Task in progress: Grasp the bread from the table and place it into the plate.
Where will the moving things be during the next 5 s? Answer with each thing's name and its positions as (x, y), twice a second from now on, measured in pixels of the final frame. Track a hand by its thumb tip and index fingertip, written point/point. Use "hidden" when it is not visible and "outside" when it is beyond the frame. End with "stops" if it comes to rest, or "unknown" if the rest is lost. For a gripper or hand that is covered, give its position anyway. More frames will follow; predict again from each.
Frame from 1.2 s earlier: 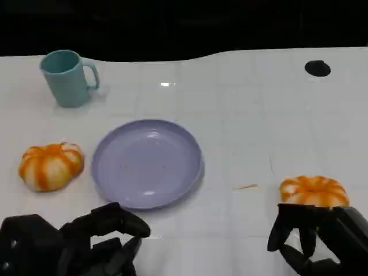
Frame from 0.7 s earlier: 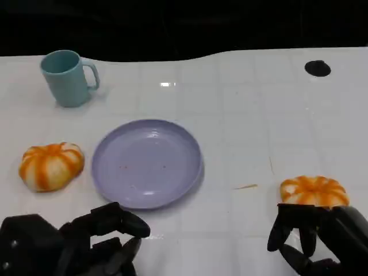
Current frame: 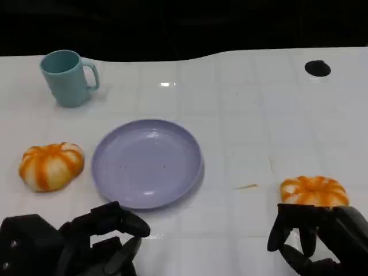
orange-striped bread roll: (315, 204) (315, 204) (315, 204) (315, 204) (315, 204) (315, 204) (315, 204) (312, 201) (310, 195) (309, 190) (281, 175)
right robot hand: (281, 246)/(271, 250) (277, 243)/(260, 233) (290, 244)/(266, 214) (302, 246)/(271, 195) (315, 247)/(276, 177) (309, 241)/(279, 179) (304, 235)/(281, 181) (297, 223)/(280, 179) (296, 215)/(280, 178) (293, 211)/(279, 181) (266, 198)/(254, 170)

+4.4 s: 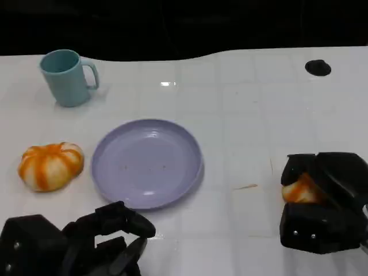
orange-striped bread roll: (314, 193) (287, 178) (260, 163) (229, 153) (193, 152) (168, 158) (157, 163) stops
right robot hand: (299, 214)/(284, 183) (271, 200)/(259, 172) (243, 187)/(234, 162) (213, 178)/(205, 155) (179, 175)/(169, 153) (159, 177)/(140, 150) (154, 187)/(134, 135) (151, 181)/(134, 126) (174, 198)/(150, 139) (210, 211)/(190, 179) (245, 225)/(231, 218)

